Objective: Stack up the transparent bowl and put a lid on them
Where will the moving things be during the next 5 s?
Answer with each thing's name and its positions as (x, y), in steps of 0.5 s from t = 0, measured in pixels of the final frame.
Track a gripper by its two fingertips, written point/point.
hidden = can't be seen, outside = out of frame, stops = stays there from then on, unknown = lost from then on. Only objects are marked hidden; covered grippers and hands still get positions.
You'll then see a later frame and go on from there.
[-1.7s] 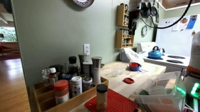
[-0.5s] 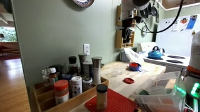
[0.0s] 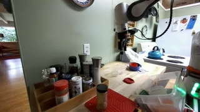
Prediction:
small transparent bowl: (121, 70) (121, 70) (121, 70) (121, 70) (121, 70) (121, 68) (122, 66) (122, 64) (119, 59) (118, 64) (117, 67)
gripper: (125, 51)/(122, 54) (124, 51)/(121, 54) (124, 59)/(120, 61) (127, 63)/(122, 65) (127, 66)/(123, 67) (125, 68)/(123, 68) (124, 67)/(124, 68) (125, 60)/(124, 60) (120, 56)/(120, 57) (120, 61)/(119, 62) (119, 63)/(119, 64)

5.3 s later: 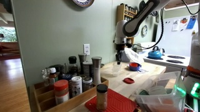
small transparent bowl: (115, 72) (118, 70) stops
gripper: (119, 64)/(118, 64) (121, 65)/(120, 65) (122, 63)/(121, 63) (122, 58)/(118, 59) (127, 62)/(121, 62) (132, 67)/(126, 68) (134, 74)/(128, 75) (134, 78)/(128, 80) (133, 79)/(127, 82) (132, 80)/(126, 82) (131, 80)/(126, 81)

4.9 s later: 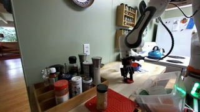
small red lid: (128, 81) (128, 81) (127, 74) (124, 63) (121, 62) (119, 62) stops
gripper: (131, 80)/(126, 82) (131, 79)/(126, 81) (130, 74)/(126, 76) (126, 61)/(123, 63) (121, 58)/(118, 60) (121, 61)/(118, 63) stops

